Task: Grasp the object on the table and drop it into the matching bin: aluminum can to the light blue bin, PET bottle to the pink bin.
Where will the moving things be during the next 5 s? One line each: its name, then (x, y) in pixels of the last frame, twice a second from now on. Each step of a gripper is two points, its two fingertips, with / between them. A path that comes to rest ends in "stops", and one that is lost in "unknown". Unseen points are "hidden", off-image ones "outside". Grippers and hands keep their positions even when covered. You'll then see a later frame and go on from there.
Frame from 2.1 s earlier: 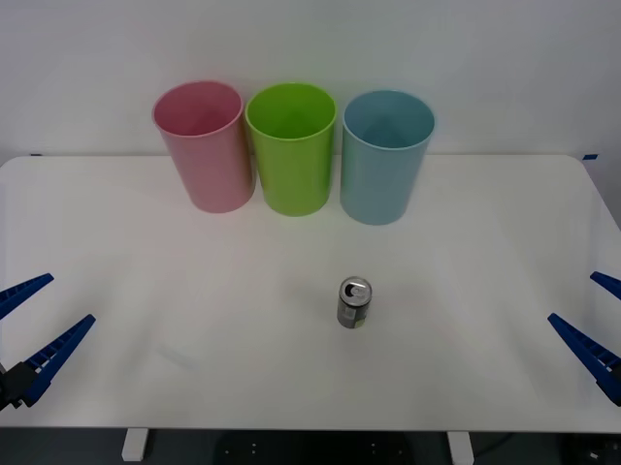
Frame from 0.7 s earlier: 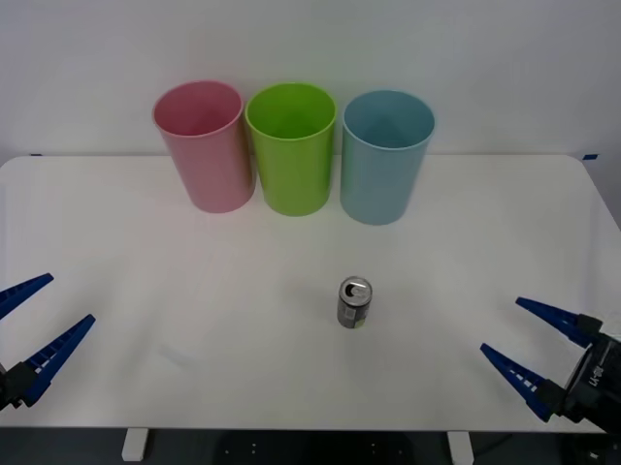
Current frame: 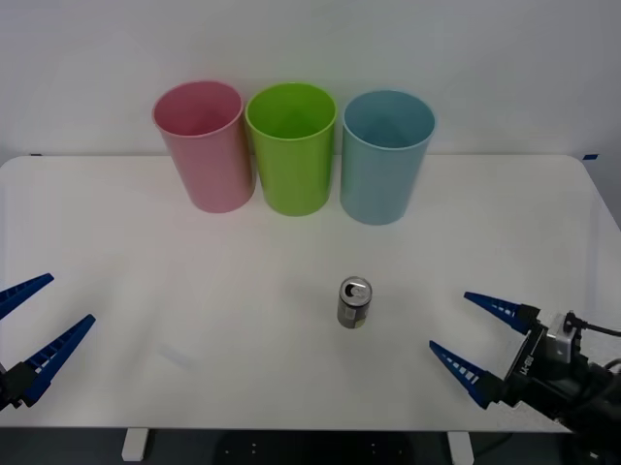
black and silver aluminum can: (354, 302) (354, 302) (354, 302) (354, 302) (354, 302) (354, 302) (361, 297) (372, 284) (398, 255) (427, 221) (448, 172)
right gripper: (465, 294)/(431, 343) (431, 294)/(394, 339) (408, 289)/(368, 333) (389, 284)/(348, 327) (370, 276)/(330, 317) (366, 277)/(332, 311) (366, 282)/(342, 303) (378, 271)/(354, 287) (404, 244)/(378, 257) (433, 211)/(405, 222) (452, 165)/(423, 174)

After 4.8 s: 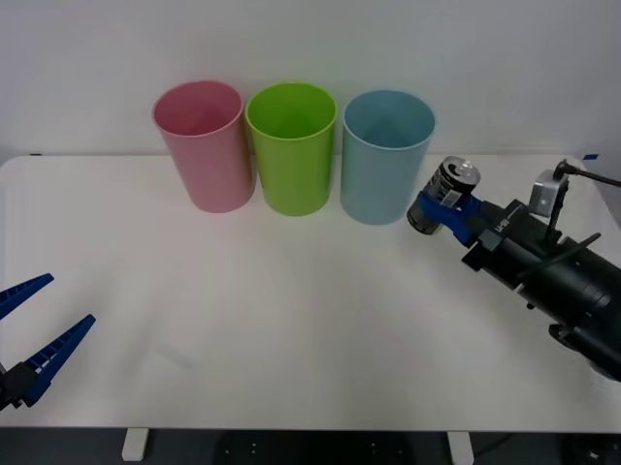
black and silver aluminum can: (443, 195) (454, 138) (441, 91) (413, 73) (403, 70) (401, 69) hidden hidden hidden hidden hidden
right gripper: (449, 187)/(420, 196) (457, 133)/(428, 142) (445, 86)/(417, 97) (417, 67)/(391, 78) (409, 61)/(381, 73) (411, 59)/(375, 76) (424, 71)/(381, 99) (444, 105)/(403, 141) (466, 160)/(429, 209) (485, 213)/(451, 270) (492, 246)/(458, 306)

